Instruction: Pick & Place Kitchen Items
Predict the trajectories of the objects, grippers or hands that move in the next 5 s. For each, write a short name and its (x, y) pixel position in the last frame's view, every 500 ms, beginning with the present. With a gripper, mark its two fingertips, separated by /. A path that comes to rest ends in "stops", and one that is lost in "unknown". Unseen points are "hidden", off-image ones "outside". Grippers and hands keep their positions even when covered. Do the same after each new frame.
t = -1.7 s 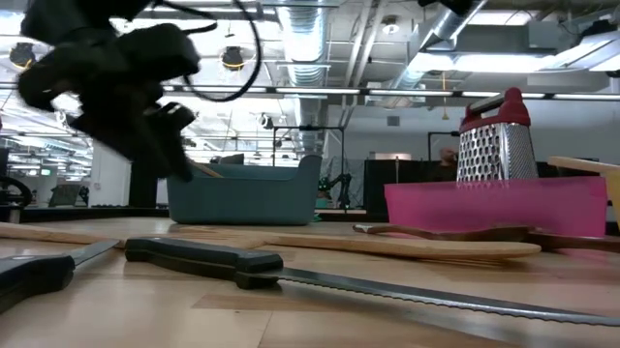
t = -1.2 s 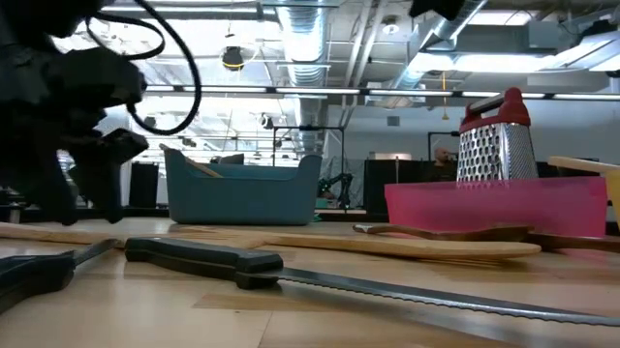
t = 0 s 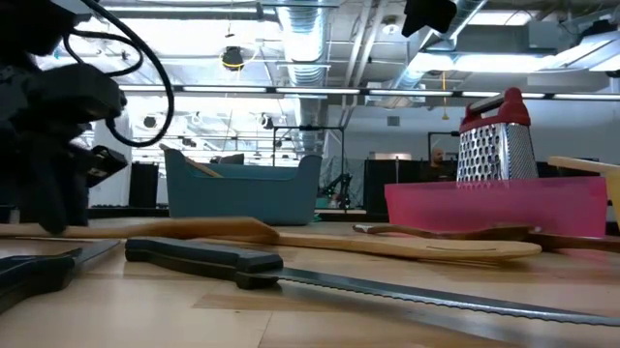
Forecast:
slotted wooden spatula: (143, 230) (149, 235) (153, 239) (153, 239) (155, 237) (155, 232) (158, 208) (164, 110) (121, 12) hidden hidden
robot's left gripper: (68, 231)/(61, 231) (118, 157)/(117, 157) (73, 204)/(47, 198) (42, 233)/outside (33, 252)/outside (40, 248)/(28, 250) (72, 218)/(64, 217) (98, 135)/(91, 128) outside outside outside
robot's right gripper: (405, 15)/(403, 34) (412, 1)/(409, 23) outside/(412, 17) outside/(412, 17) outside/(413, 17) outside/(413, 17) outside/(413, 17) outside/(418, 12) outside outside outside

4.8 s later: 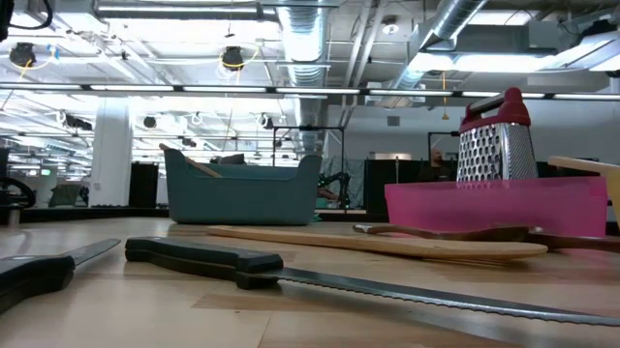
robot's left gripper: outside outside outside outside outside outside outside outside outside (266, 16)/outside (264, 8)/outside

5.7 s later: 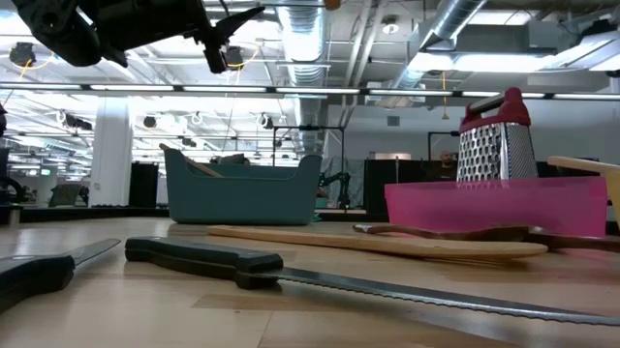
slotted wooden spatula: (324, 0) hidden hidden hidden (304, 0) (303, 0) (297, 0) (292, 0) stops
robot's left gripper: (264, 7)/outside (263, 5)/outside (264, 7)/outside outside (294, 2)/outside outside outside outside outside outside outside

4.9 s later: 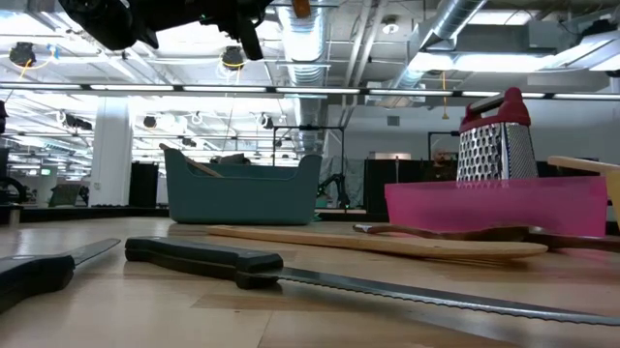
slotted wooden spatula: (291, 0) (291, 0) (292, 0) (289, 0) hidden hidden hidden hidden hidden (285, 0) (286, 33)
robot's right gripper: outside outside outside outside outside outside outside outside outside/(369, 16) outside outside

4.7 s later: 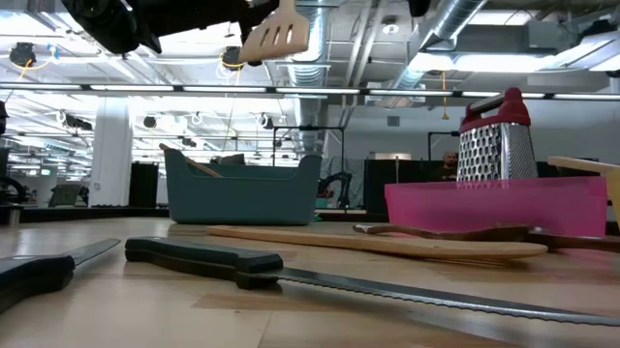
slotted wooden spatula: (285, 0) (286, 55) (297, 44) hidden hidden (267, 0) hidden hidden hidden hidden hidden
robot's left gripper: outside (304, 1)/outside outside outside outside outside outside outside outside outside outside

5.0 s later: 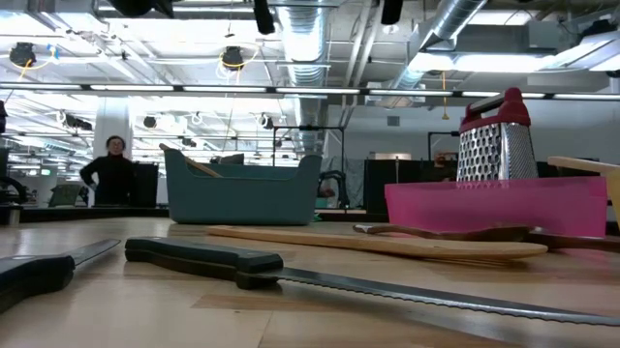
slotted wooden spatula: hidden hidden hidden hidden hidden hidden hidden hidden (371, 34) (409, 36) (422, 7)
robot's right gripper: outside outside outside outside/(326, 8) outside/(318, 3) outside outside outside outside outside outside

